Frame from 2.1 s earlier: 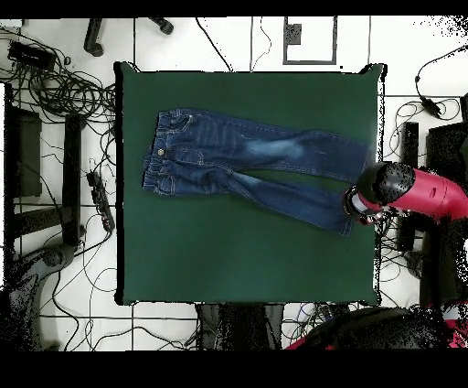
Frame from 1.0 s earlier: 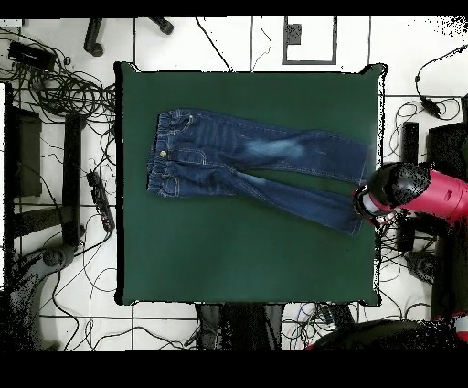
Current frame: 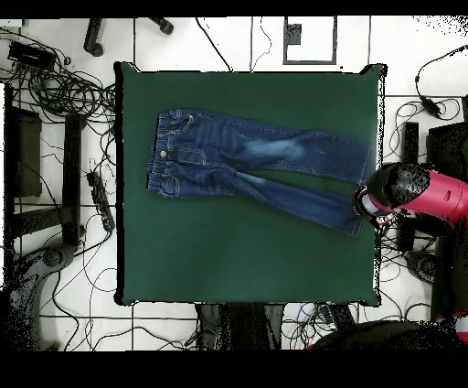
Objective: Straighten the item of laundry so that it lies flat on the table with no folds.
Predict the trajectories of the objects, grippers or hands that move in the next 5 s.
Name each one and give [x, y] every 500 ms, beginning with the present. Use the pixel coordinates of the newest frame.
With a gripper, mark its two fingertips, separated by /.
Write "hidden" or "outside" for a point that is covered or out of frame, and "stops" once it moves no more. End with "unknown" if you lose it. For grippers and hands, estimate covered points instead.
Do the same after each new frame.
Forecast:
blue denim jeans: [254, 164] [254, 165] [254, 168] [254, 169] [253, 171] [253, 173] [254, 176] [257, 181] [259, 184] stops
gripper: [363, 214]/[363, 214] [362, 222]/[362, 222] [364, 235]/[364, 235] [363, 239]/[363, 239] [361, 251]/[361, 251] [357, 260]/[357, 260] [359, 264]/[359, 264] [366, 280]/[366, 280] [359, 287]/[359, 287] [350, 288]/[350, 288] [346, 293]/[346, 293]

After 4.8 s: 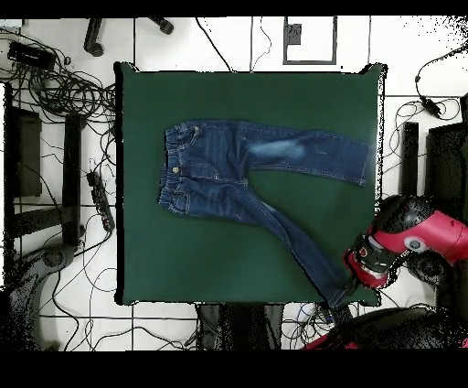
gripper: [347, 290]/[347, 290] [345, 294]/[345, 294] [347, 290]/[347, 290] [350, 287]/[350, 287] [351, 284]/[351, 284] [350, 283]/[350, 283] [355, 278]/[355, 278] [356, 273]/[356, 273] [353, 271]/[353, 271] [351, 268]/[351, 268] [352, 267]/[352, 267]

